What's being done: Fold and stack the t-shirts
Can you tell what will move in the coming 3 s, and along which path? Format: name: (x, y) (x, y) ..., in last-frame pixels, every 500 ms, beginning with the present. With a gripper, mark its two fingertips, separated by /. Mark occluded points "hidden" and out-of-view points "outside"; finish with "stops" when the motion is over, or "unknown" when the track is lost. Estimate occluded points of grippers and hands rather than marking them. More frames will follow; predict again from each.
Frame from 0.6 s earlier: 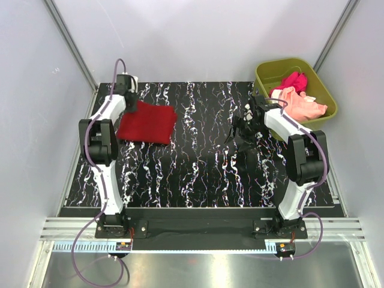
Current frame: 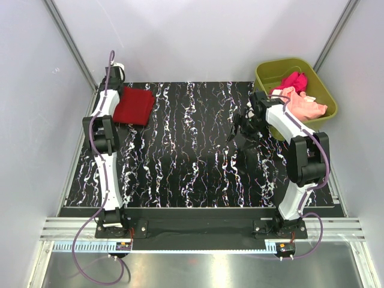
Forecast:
folded dark red t-shirt: (128, 106) (120, 102) (116, 99) stops
robot's left gripper: (110, 93)/(110, 93) (105, 88)/(105, 88) (100, 86)/(100, 86) (91, 92)/(104, 91) (139, 96)/(158, 95) (164, 176)/(177, 174) (168, 175)/(157, 184)
robot's right gripper: (227, 143)/(241, 149) (228, 142)/(242, 149) (228, 141)/(241, 147) (228, 141)/(241, 147) (233, 155)/(247, 163) (237, 179)/(245, 192) (236, 173)/(239, 182)

